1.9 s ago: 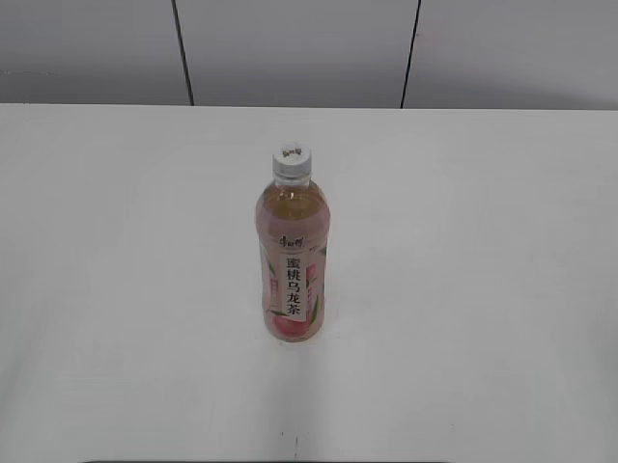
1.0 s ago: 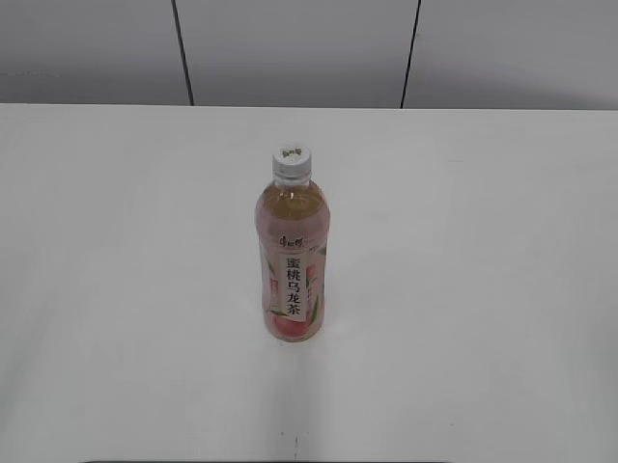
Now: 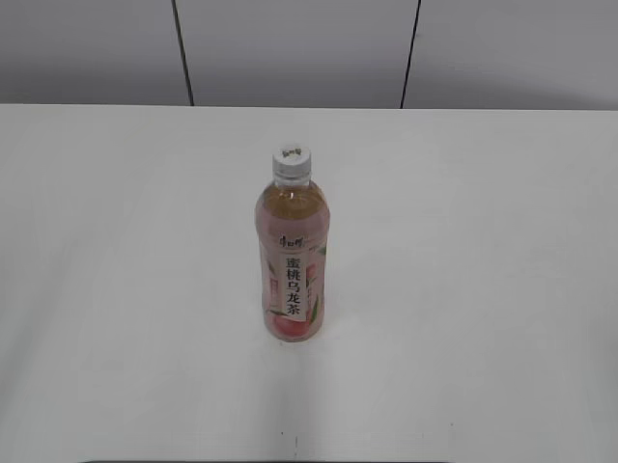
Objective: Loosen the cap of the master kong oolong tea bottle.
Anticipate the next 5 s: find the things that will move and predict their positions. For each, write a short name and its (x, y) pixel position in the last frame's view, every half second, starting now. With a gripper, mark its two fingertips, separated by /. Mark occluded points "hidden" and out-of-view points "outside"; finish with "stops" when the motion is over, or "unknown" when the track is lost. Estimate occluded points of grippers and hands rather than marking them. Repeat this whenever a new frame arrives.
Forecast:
robot's left gripper: outside outside outside outside/(33, 73) (67, 136)/(101, 139) (150, 181)/(175, 194) (184, 224)/(203, 245) (199, 249)/(218, 291) (235, 252)/(253, 296) (273, 219)/(294, 261) (310, 187)/(333, 229)

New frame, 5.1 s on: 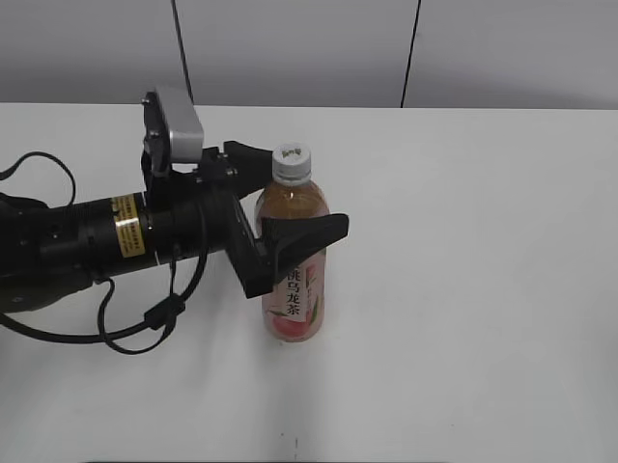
robot's left gripper: (311, 185)/(335, 227) (309, 207)/(333, 243) (307, 206)/(331, 240) (313, 216)/(331, 245) (317, 222)/(333, 254) stops
robot's right gripper: outside outside outside outside outside outside outside outside outside outside (429, 76)/(464, 47)

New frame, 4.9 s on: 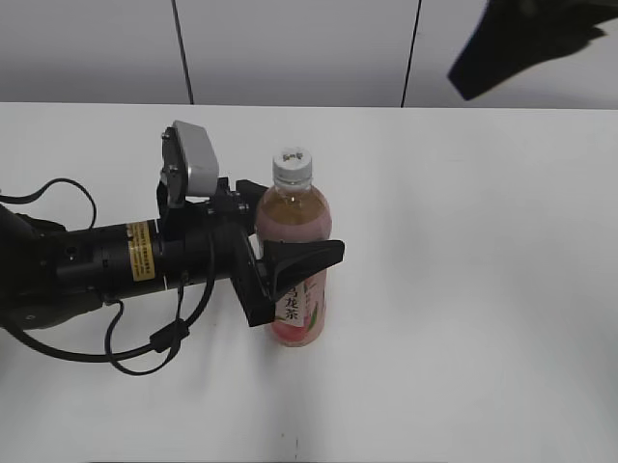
robot's right gripper: (464, 78)/(500, 50) (319, 92)/(362, 69) (259, 117)/(315, 99) (262, 143)/(316, 125) (260, 157)/(310, 140) (268, 158)/(310, 143) (277, 179)/(310, 166) (280, 177)/(315, 162) (287, 178)/(309, 161) (298, 181)/(299, 154) (308, 177)/(289, 152)

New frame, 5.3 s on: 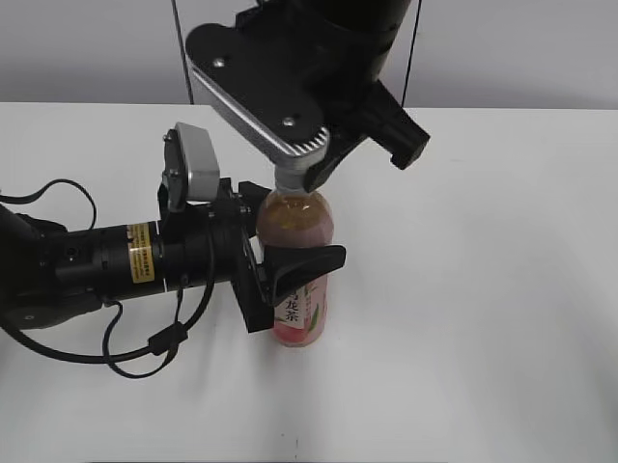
robot's right gripper: (309, 176)/(281, 155) (307, 171)/(273, 161) (309, 173)/(271, 158) (306, 194)/(247, 149) (259, 158)/(255, 99) (235, 138)/(283, 106) (248, 135)/(306, 119) (267, 163)/(317, 147) (278, 175)/(306, 164) (283, 181)/(299, 160) (295, 185)/(285, 158)

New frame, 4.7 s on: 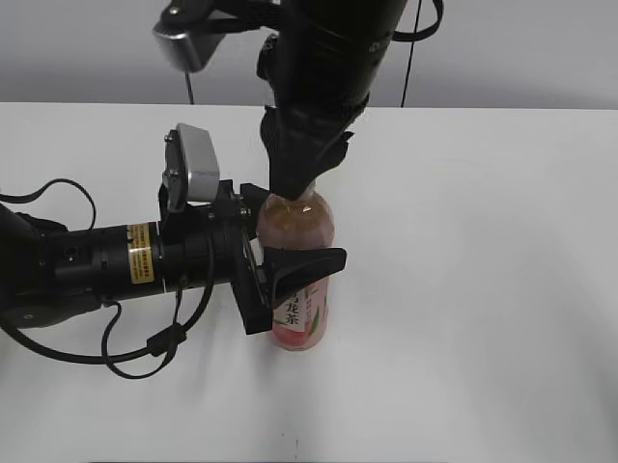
white bottle cap: hidden hidden hidden (295, 168) (295, 165) (296, 163) (296, 152) (346, 117) hidden hidden hidden
robot's right gripper: (288, 183)/(293, 158) (301, 184)/(280, 159) (306, 179)/(272, 165) (306, 176)/(271, 168) (305, 172)/(270, 169) (305, 170)/(270, 168) (298, 152)/(262, 148) (339, 115)/(307, 95) (446, 130)/(441, 106) (510, 284)/(516, 265) (485, 324)/(495, 305)

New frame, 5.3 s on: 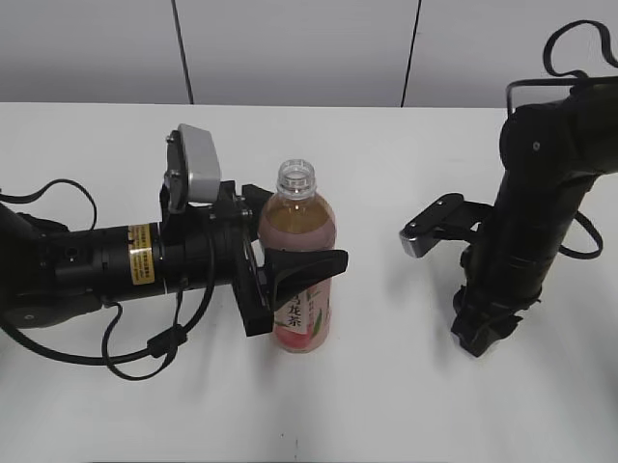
robot's left gripper: (323, 231)/(337, 265) (323, 231)/(337, 265) (323, 231)/(337, 265) (322, 233)/(338, 277) (321, 228)/(339, 273) (318, 188)/(340, 231) (315, 132)/(338, 175) (293, 62)/(323, 102) (283, 30)/(308, 83) outside/(246, 73) outside
robot's right gripper: (470, 344)/(482, 325) (474, 325)/(513, 300) (571, 284)/outside outside outside outside stops

